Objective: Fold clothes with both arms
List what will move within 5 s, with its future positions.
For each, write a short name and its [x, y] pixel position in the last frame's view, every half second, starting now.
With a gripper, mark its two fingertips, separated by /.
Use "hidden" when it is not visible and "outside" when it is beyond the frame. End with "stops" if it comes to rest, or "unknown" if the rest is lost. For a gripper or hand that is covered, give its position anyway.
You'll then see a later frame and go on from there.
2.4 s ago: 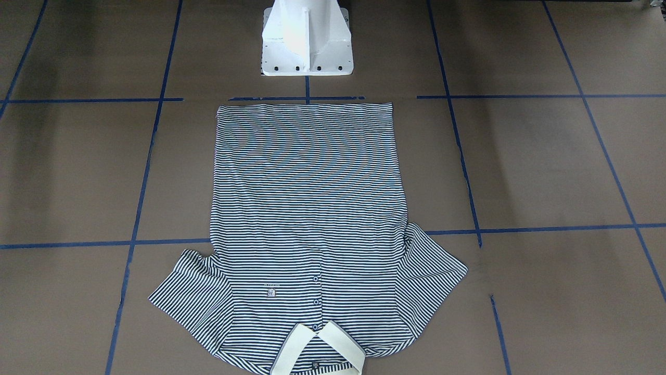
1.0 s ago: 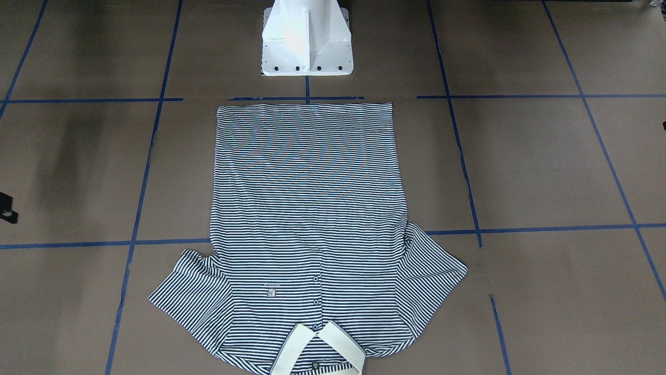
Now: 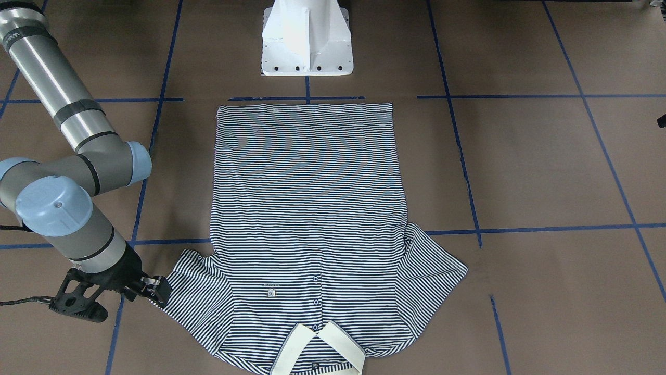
robot's left gripper: outside/[659, 126] outside/[656, 124] outside/[656, 123] outside/[656, 121] outside/[652, 128] [643, 198]/[604, 184] [583, 245]/[541, 234] [514, 264]/[477, 260] [477, 266]/[447, 264] [474, 269]/[450, 267] [467, 272]/[449, 271]
robot's right gripper: [165, 304]/[136, 298] [166, 303]/[144, 298] [158, 302]/[155, 301] [215, 294]/[215, 294] [259, 297]/[259, 297] [269, 302]/[269, 302] [288, 302]/[279, 300] [303, 271]/[264, 265] [263, 247]/[224, 242] [256, 245]/[218, 240] [250, 245]/[213, 241]

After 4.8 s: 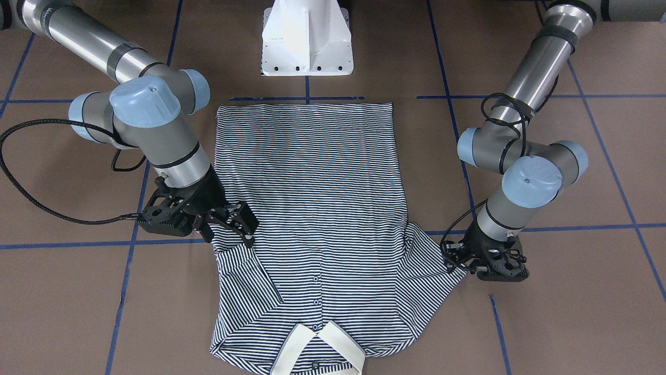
robot's left gripper: [470, 271]/[449, 270] [449, 276]/[449, 276] [393, 277]/[392, 277] [357, 283]/[357, 283] [368, 273]/[343, 272] [394, 220]/[359, 214] [405, 202]/[372, 196] [407, 201]/[373, 195] [412, 199]/[379, 193] [422, 153]/[391, 150] [402, 105]/[376, 108]
robot's right gripper: [251, 245]/[214, 241] [249, 246]/[211, 241] [226, 228]/[190, 225] [212, 211]/[177, 208] [221, 194]/[187, 192] [242, 138]/[211, 132] [240, 110]/[219, 102] [232, 114]/[215, 107] [225, 113]/[222, 112] stops

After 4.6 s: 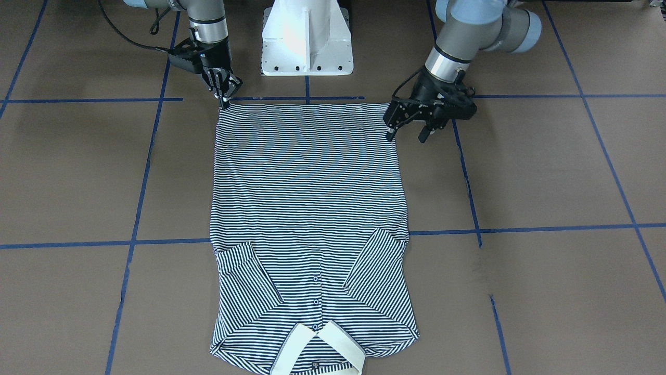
striped polo shirt: [310, 241] [310, 241] [310, 241] [310, 236] [310, 229] [310, 223] [310, 220] [309, 230] [310, 241] [312, 253] [313, 256]
robot's left gripper: [419, 143]/[389, 141] [401, 103]/[375, 106] [399, 103]/[375, 107] [396, 107]/[379, 110] [386, 105]/[385, 105] [383, 85]/[382, 85] [377, 72]/[377, 72] [384, 92]/[384, 92] [399, 164]/[399, 164] [419, 226]/[418, 226] [429, 262]/[429, 262]
robot's right gripper: [226, 109]/[226, 109] [226, 109]/[226, 109] [225, 109]/[225, 109] [225, 110]/[225, 109] [226, 108]/[225, 108] [231, 87]/[231, 87] [228, 68]/[228, 67] [225, 103]/[224, 102] [226, 181]/[226, 180] [220, 259]/[220, 259] [217, 296]/[216, 295]

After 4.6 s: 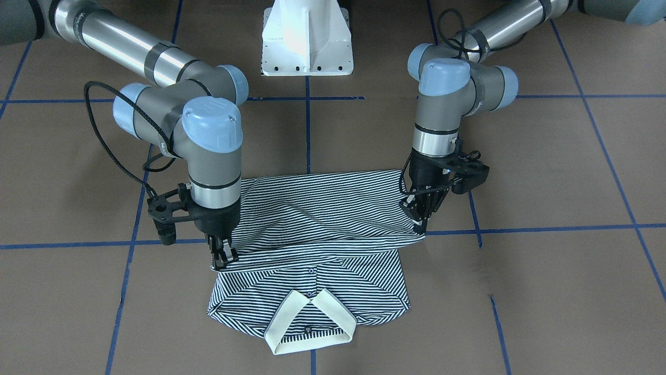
robot's left gripper: [419, 232]/[419, 232] [431, 267]/[431, 267] [437, 282]/[436, 282] [432, 285]/[432, 285] [433, 283]/[429, 286] [428, 279]/[422, 282] [425, 260]/[419, 263] [421, 256]/[415, 258] stops
robot's right gripper: [221, 267]/[220, 266] [216, 297]/[216, 296] [212, 303]/[212, 303] [209, 307]/[209, 306] [214, 310]/[211, 304] [221, 308]/[207, 282] [220, 248]/[202, 223] [222, 214]/[203, 194] [221, 210]/[203, 190] [222, 205]/[207, 188] [219, 198]/[216, 194]

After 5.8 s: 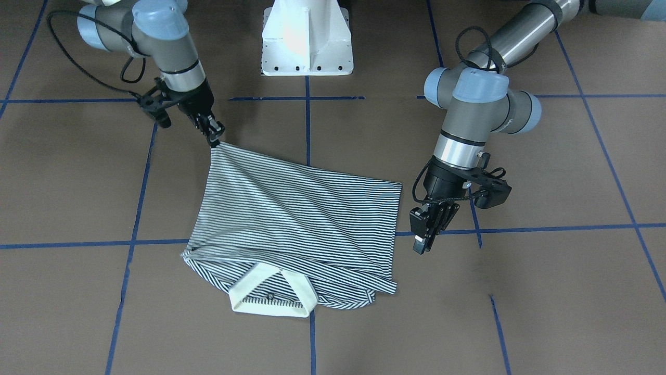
striped polo shirt: [295, 232] [282, 201] [270, 171] [261, 147] [261, 147] [261, 147] [261, 147] [263, 148] [281, 164] [300, 179] [313, 194]
robot's left gripper: [424, 251]/[418, 253] [416, 244]/[410, 246] [396, 222]/[390, 223] [387, 190]/[379, 191] [377, 156]/[365, 159] [374, 145]/[362, 150] [373, 144]/[361, 149] [368, 147]/[365, 149] [374, 150]/[373, 150] [397, 201]/[396, 201] [404, 273]/[403, 273]
robot's right gripper: [216, 147]/[216, 147] [228, 54]/[227, 54] [230, 41]/[218, 34] [223, 68]/[195, 53] [197, 109]/[167, 94] [188, 124]/[158, 107] [186, 126]/[156, 109] [186, 126]/[157, 109] [186, 128]/[156, 110] [184, 130]/[155, 112] [188, 133]/[159, 116]

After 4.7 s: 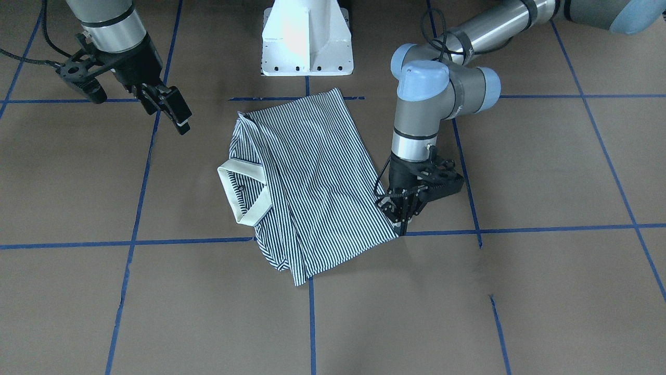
striped polo shirt: [308, 185] [317, 200] [325, 215] stops
robot's left gripper: [400, 234]/[400, 234] [399, 293]/[399, 293] [405, 283]/[389, 287] [430, 244]/[416, 246] [439, 238]/[425, 240] [439, 237]/[425, 239] [437, 237]/[424, 239] [437, 237]/[423, 238] [436, 236]/[422, 238] stops
robot's right gripper: [185, 132]/[156, 114] [192, 133]/[163, 116] [224, 138]/[194, 123] [279, 128]/[244, 121] [301, 126]/[265, 128] [309, 128]/[277, 125] [291, 139]/[269, 126] [291, 139]/[273, 126] [290, 141]/[273, 129] [289, 140]/[275, 130] [286, 138]/[280, 133]

